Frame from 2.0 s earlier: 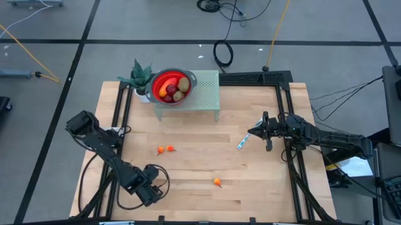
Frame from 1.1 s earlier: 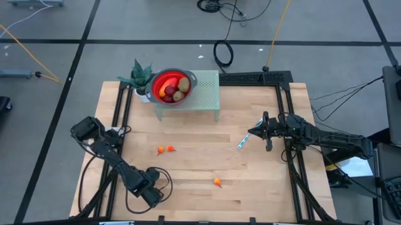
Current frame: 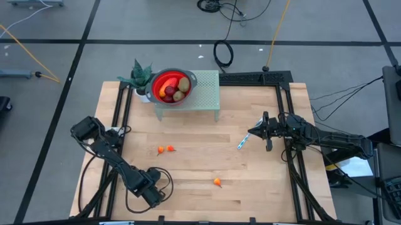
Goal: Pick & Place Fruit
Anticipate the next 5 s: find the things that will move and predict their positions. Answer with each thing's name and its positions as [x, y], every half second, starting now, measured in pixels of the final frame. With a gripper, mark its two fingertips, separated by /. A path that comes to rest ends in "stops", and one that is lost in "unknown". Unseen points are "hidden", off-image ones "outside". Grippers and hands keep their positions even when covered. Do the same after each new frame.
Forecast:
small yellow-orange pear: hidden [158, 182] [170, 166] [178, 172] [178, 181] [169, 188] [178, 148] [178, 124] [181, 111] [183, 94] [181, 79]
robot's left gripper: [150, 190]/[151, 191] [153, 189]/[153, 189] [170, 173]/[170, 173] [186, 174]/[186, 174] [187, 185]/[187, 185] [176, 195]/[176, 195] [187, 152]/[187, 152] [184, 128]/[184, 128] [185, 114]/[185, 114] [191, 96]/[191, 96] [185, 82]/[185, 82]

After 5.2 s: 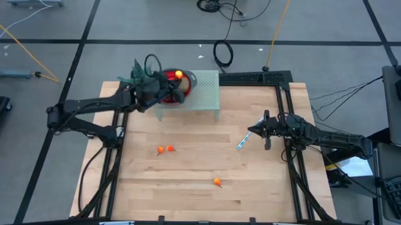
small yellow-orange pear: [179, 74] [174, 76] [169, 77] [166, 77] hidden hidden [167, 84] stops
robot's left gripper: [181, 79]/[181, 79] [174, 74]/[174, 74] [168, 79]/[168, 79] [164, 84]/[164, 84] [165, 86]/[166, 86] [163, 84]/[166, 85] [167, 93]/[167, 93] [169, 121]/[169, 121] [170, 141]/[170, 141] [163, 149]/[163, 149] [156, 154]/[156, 154]

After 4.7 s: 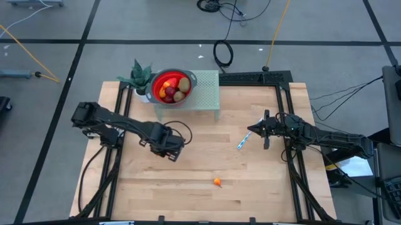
small orange pear: hidden hidden hidden [160, 150] [160, 150] [160, 150] hidden hidden hidden hidden [176, 126]
robot's left gripper: [160, 153]/[160, 153] [156, 150]/[157, 150] [156, 145]/[159, 146] [152, 146]/[161, 149] [153, 148]/[162, 150] [153, 149]/[161, 151] [154, 148]/[160, 150] [152, 149]/[155, 150] [151, 143]/[153, 144] [164, 127]/[166, 128] [182, 126]/[182, 129]

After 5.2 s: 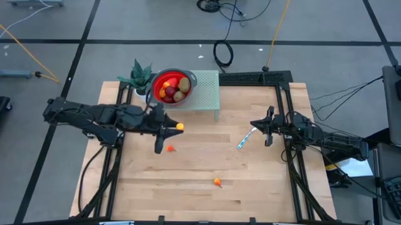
small orange pear: [180, 127] [177, 116] [174, 104] [171, 94] [168, 91] [162, 88] [159, 86] [159, 85] hidden [162, 90] [162, 90]
robot's left gripper: [183, 126]/[184, 130] [180, 113]/[181, 118] [175, 101]/[177, 105] [172, 90]/[175, 93] [174, 89]/[177, 89] [162, 91]/[165, 91] [159, 87]/[163, 88] [159, 86]/[162, 86] [159, 86]/[164, 87] [156, 82]/[164, 83] [164, 87]/[171, 90]

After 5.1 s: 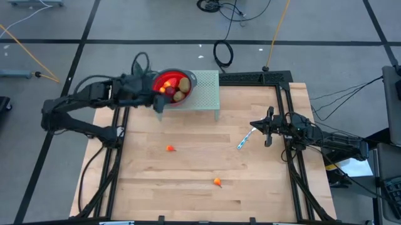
robot's left gripper: [166, 93]/[172, 96] [176, 122]/[181, 126] [183, 141]/[188, 148] [175, 148]/[175, 158] [167, 143]/[166, 152] [169, 147]/[168, 156] [169, 144]/[169, 153] [172, 141]/[172, 150] [175, 135]/[176, 144] [179, 137]/[180, 145] [184, 138]/[183, 147]

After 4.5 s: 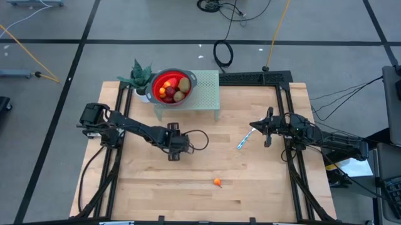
small red-orange pear: hidden hidden hidden hidden [183, 137] [185, 139] [188, 141] [191, 143] [192, 143] [183, 147] [180, 149]
robot's left gripper: [179, 137]/[180, 145] [184, 138]/[183, 147] [183, 139]/[182, 147] [183, 142]/[182, 146] [184, 139]/[184, 143] [189, 133]/[191, 136] [193, 133]/[194, 134] [194, 142]/[195, 140] [194, 141]/[195, 142] [190, 142]/[187, 148] [179, 151]/[174, 157]

